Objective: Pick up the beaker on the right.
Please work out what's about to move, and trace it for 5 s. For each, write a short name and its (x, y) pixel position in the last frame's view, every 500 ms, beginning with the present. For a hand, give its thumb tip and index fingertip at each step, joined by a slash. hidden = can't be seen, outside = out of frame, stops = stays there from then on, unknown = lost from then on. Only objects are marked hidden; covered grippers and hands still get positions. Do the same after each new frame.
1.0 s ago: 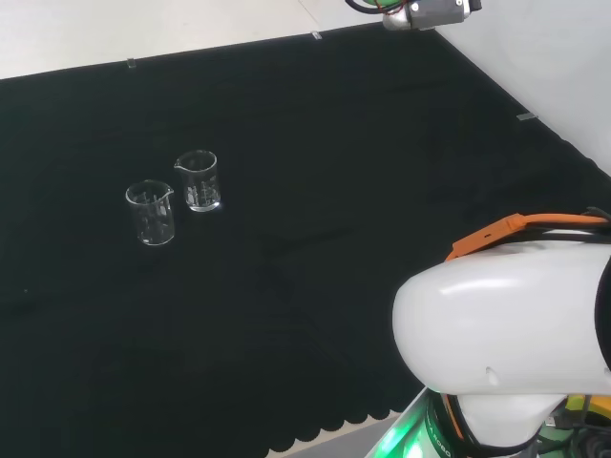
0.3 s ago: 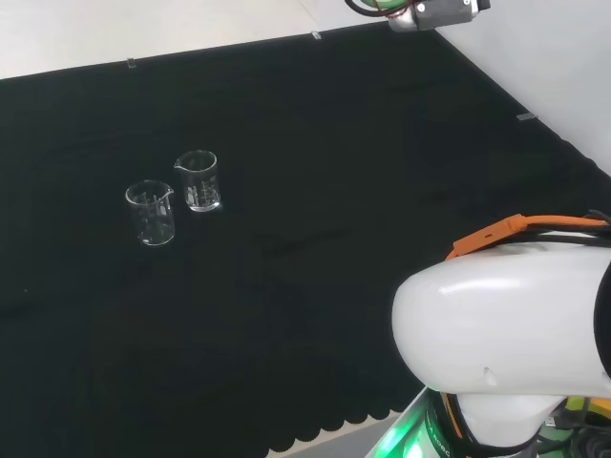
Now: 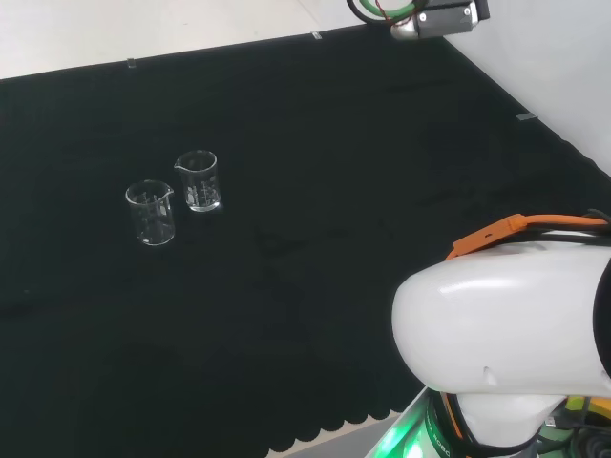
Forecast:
black and white robot hand: outside (318, 4)/(332, 0) (303, 25)/(316, 0) (287, 53)/(296, 19) (276, 88)/(282, 47) (257, 94)/(262, 51) (232, 127)/(234, 87) (223, 144)/(222, 105) (219, 160)/(217, 122) (212, 172)/(209, 133) (207, 178)/(204, 139)

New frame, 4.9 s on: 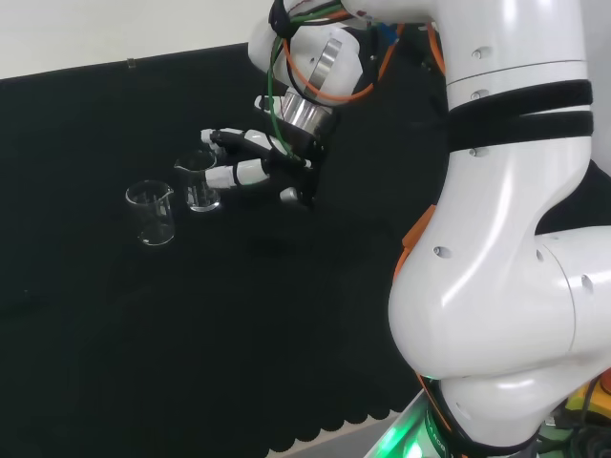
clear glass beaker: (199, 180) (199, 180) (199, 180) (199, 180) (199, 180) (197, 182) (197, 182) (197, 182) (198, 168) (201, 149) (205, 150)
black and white robot hand: (208, 177)/(205, 138) (202, 179)/(200, 140) (198, 183)/(197, 142) (193, 186)/(192, 143) (189, 189)/(187, 145) (185, 189)/(183, 147) (186, 189)/(184, 154) (185, 190)/(188, 160) (184, 175)/(193, 147) (189, 157)/(194, 127) (193, 161)/(195, 129)

